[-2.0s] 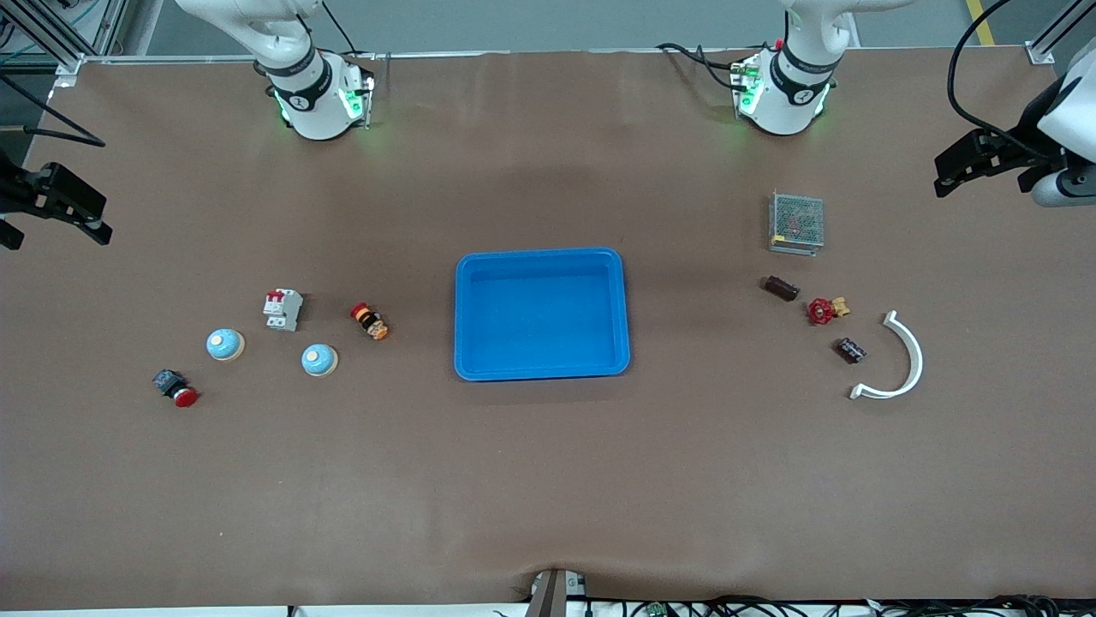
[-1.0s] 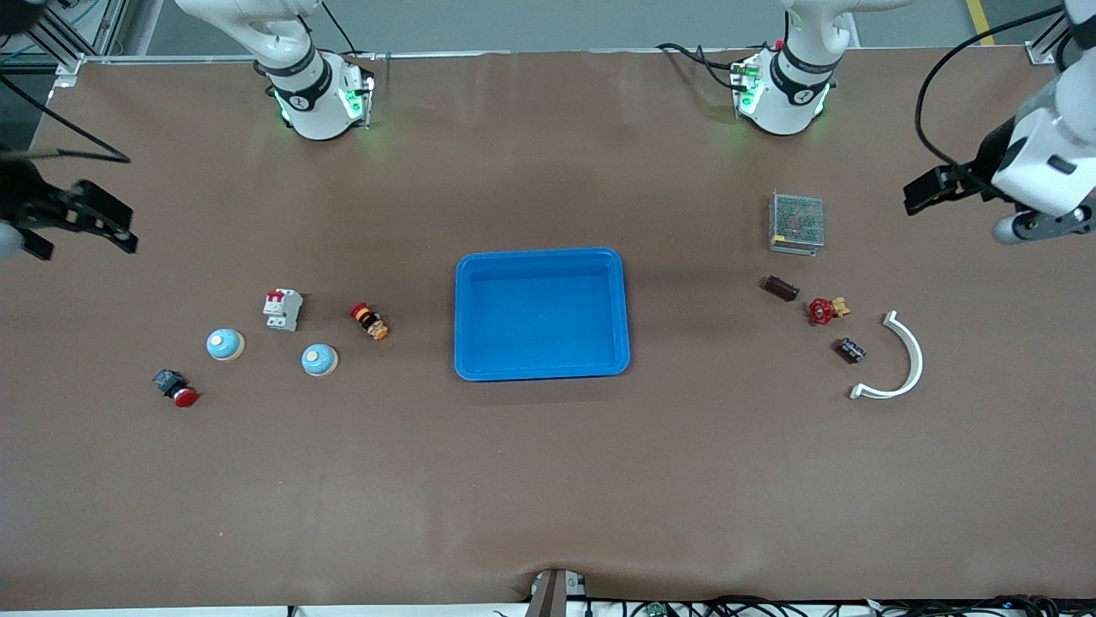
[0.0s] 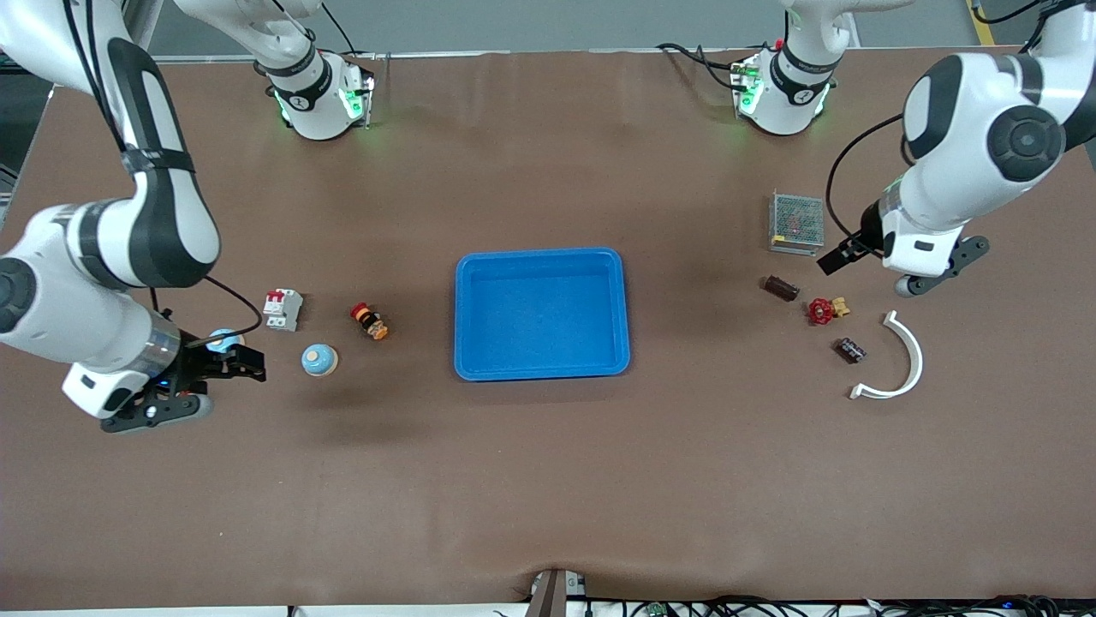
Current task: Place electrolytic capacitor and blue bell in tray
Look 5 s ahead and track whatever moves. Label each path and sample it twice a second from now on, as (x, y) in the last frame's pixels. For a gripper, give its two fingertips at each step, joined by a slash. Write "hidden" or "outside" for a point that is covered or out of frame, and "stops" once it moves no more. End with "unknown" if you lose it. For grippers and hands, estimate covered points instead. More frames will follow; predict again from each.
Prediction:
dark brown electrolytic capacitor: (781, 288) (781, 288) (781, 288) (781, 288) (781, 288) (781, 288) (778, 290) (758, 298) (707, 297) (640, 293) (598, 291)
robot's left gripper: (825, 267)/(868, 239) (796, 284)/(827, 251) (777, 303)/(797, 270) (771, 302)/(786, 275) (777, 299)/(793, 273) (781, 300)/(793, 278) (782, 299)/(788, 288) (761, 308)/(766, 295) (709, 306)/(714, 293) (640, 304)/(643, 290) (595, 297)/(598, 284)
robot's right gripper: (208, 389)/(262, 376) (250, 387)/(298, 371) (264, 383)/(309, 365) (279, 374)/(322, 355) (291, 371)/(333, 351) (297, 370)/(338, 351) (298, 370)/(338, 351) (299, 370)/(339, 351) (305, 370)/(334, 356) (305, 371)/(333, 358) (295, 366)/(326, 355)

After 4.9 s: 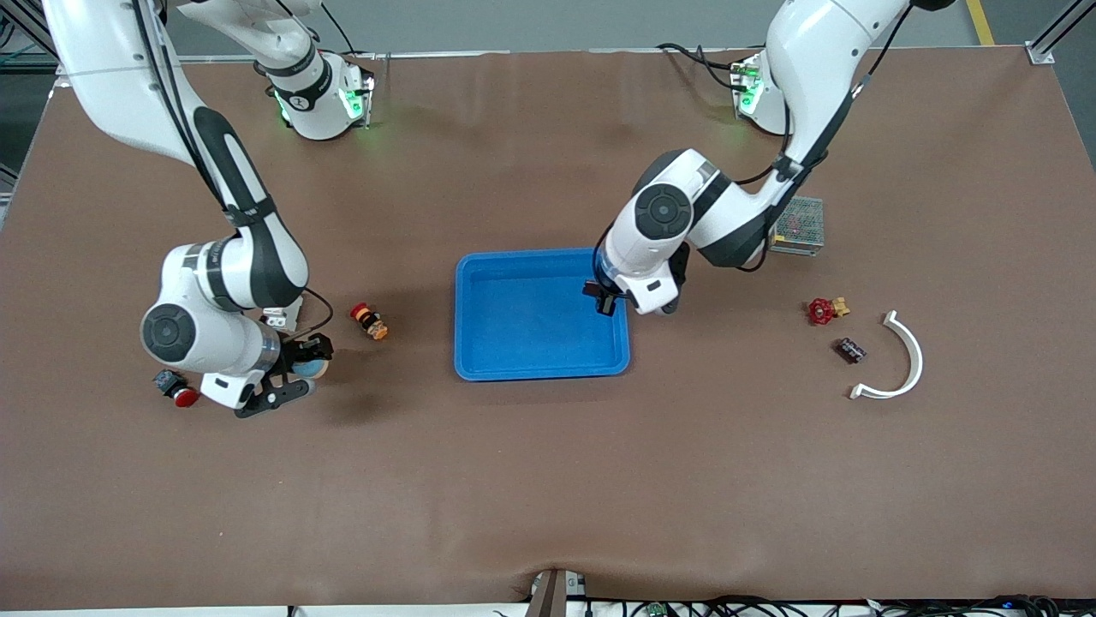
blue bell: (308, 362) (355, 346) (427, 319) (476, 303) (492, 302) stops
robot's left gripper: (602, 300)/(605, 286) (592, 296)/(595, 282) (595, 301)/(596, 288) (593, 313)/(595, 281) (624, 340)/(625, 295) (689, 353)/(697, 307) (751, 357)/(770, 315) (799, 358)/(825, 320) (832, 357)/(860, 320) (839, 361)/(862, 328) (843, 362)/(862, 335)
robot's right gripper: (297, 367)/(327, 355) (343, 345)/(377, 342) (414, 313)/(449, 316) (458, 294)/(491, 297) (474, 294)/(505, 297) (481, 300)/(511, 302) (483, 302)/(513, 304) (486, 302)/(516, 304) (480, 301)/(522, 304) (467, 286)/(513, 289) (381, 300)/(433, 292)

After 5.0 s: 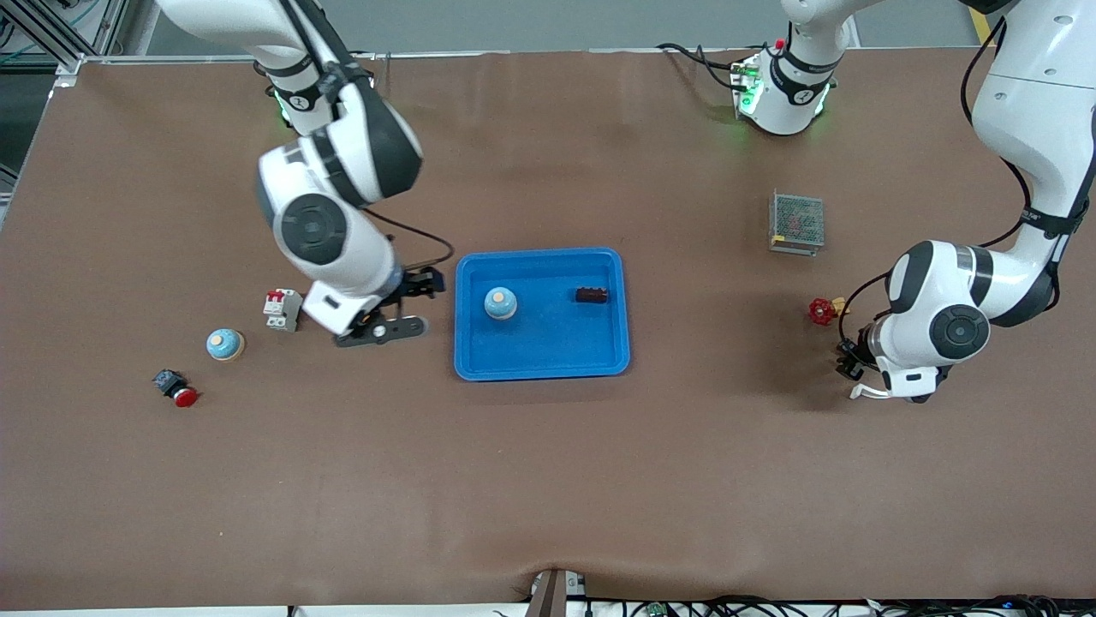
black electrolytic capacitor: (849, 350) (842, 355) (835, 361) (821, 364) (766, 362) (703, 354) (653, 346) (609, 339) (597, 338) stops
robot's left gripper: (843, 362)/(863, 335) (845, 356)/(855, 342) (842, 362)/(852, 349) (815, 370)/(824, 356) (762, 369)/(769, 353) (700, 361)/(704, 344) (633, 346)/(636, 330) (598, 343)/(600, 326) (590, 341)/(591, 326) (589, 352)/(592, 321) (595, 371)/(601, 326)
robot's right gripper: (374, 302)/(426, 293) (271, 340)/(324, 315) (198, 354)/(248, 321) (161, 358)/(207, 324) (157, 355)/(200, 323) (184, 351)/(225, 321) (183, 358)/(223, 328) (198, 360)/(236, 330) (208, 358)/(244, 329) stops

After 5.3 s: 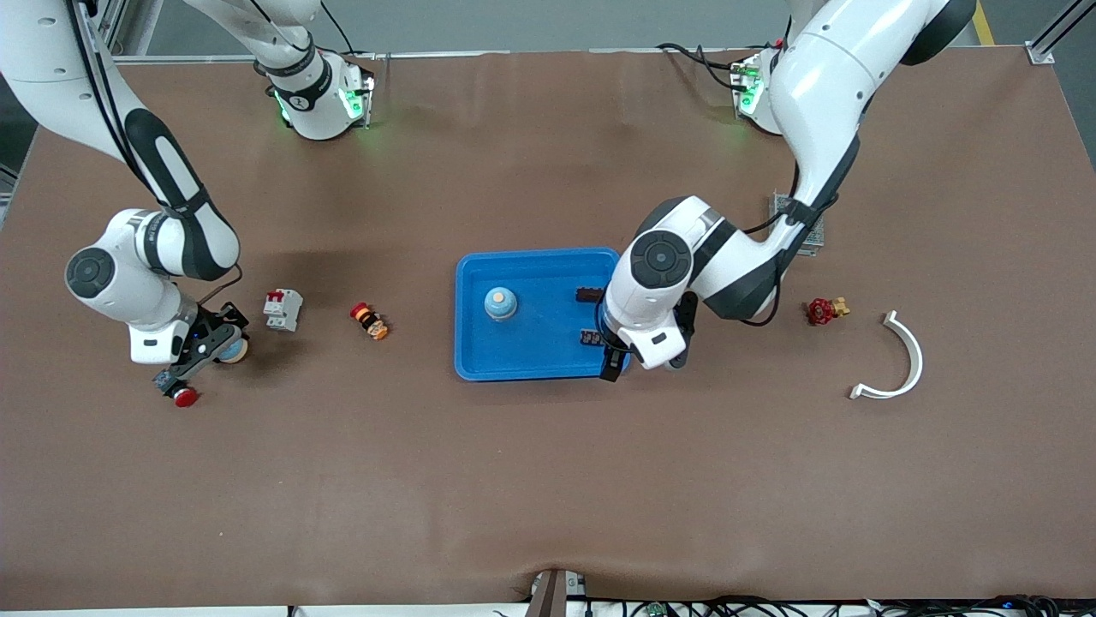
blue bell: (230, 346) (206, 360) (292, 352) (379, 343) (465, 326) (489, 335) (510, 339) (522, 335) stops
robot's left gripper: (607, 369)/(618, 323) (650, 365)/(676, 322) (718, 356)/(755, 316) (803, 342)/(852, 307) (853, 322)/(912, 293) (877, 295)/(943, 270) (912, 254)/(984, 240) (921, 224)/(994, 215) (917, 222)/(990, 214) (907, 221)/(981, 214) (907, 221)/(980, 214)
robot's right gripper: (217, 358)/(243, 337) (193, 369)/(222, 348) (267, 371)/(303, 357) (369, 339)/(404, 336) (456, 320)/(492, 322) (478, 342)/(512, 344) (496, 341)/(529, 342) (507, 332)/(539, 334) (515, 331)/(546, 332) stops

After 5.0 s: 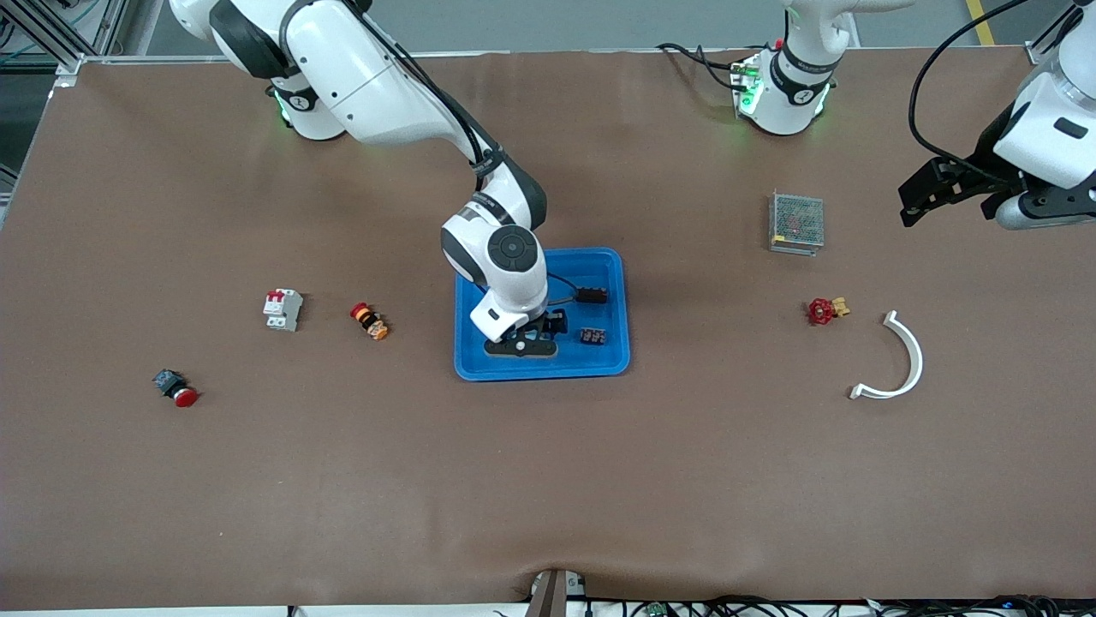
robot's right gripper: (508, 334)/(551, 335) (488, 314)/(537, 314) (461, 269)/(516, 271) (388, 212)/(452, 208) (243, 195)/(313, 189) (112, 225)/(185, 222) (56, 260)/(134, 259) (4, 266)/(82, 259) (17, 260)/(90, 259) (25, 263)/(95, 263) (28, 266)/(97, 265)

